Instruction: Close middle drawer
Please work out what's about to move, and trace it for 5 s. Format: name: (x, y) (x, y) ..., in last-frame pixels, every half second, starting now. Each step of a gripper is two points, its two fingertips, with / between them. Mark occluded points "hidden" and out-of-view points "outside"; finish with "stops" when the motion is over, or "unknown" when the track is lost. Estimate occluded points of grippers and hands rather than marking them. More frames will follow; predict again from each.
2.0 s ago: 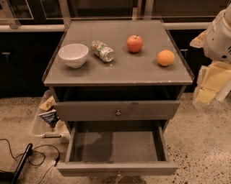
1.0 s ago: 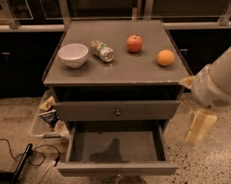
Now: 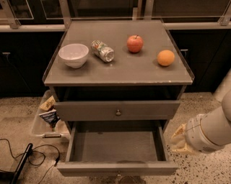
gray drawer with metal knob: (118, 149) (118, 149) (118, 149) (118, 149) (118, 149) (118, 149) (118, 149) (118, 149) (118, 147) (118, 145) (118, 143)
robot gripper: (170, 141)/(172, 149) (167, 146)/(168, 152) (159, 157)/(160, 161) (151, 167)/(151, 171) (146, 173)/(147, 176) (143, 176)/(144, 179) (142, 175)/(143, 178) (142, 175)/(143, 177) (141, 171)/(142, 176) (140, 165)/(140, 174) (139, 159)/(139, 173)

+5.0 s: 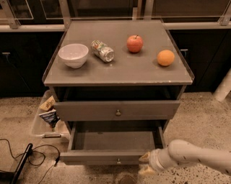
gray drawer with metal knob: (118, 143) (117, 139) (117, 135) (117, 135) (117, 135) (117, 135) (117, 135) (117, 135) (117, 135) (117, 134) (117, 132)
robot gripper: (139, 159)/(139, 173) (137, 144)/(137, 152) (134, 129)/(134, 132) (134, 129)/(134, 132) (132, 129)/(133, 132) (133, 134)/(133, 138) (134, 141)/(135, 144) (135, 142)/(135, 145) (136, 141)/(136, 144) (136, 139)/(137, 145) (136, 136)/(139, 151)

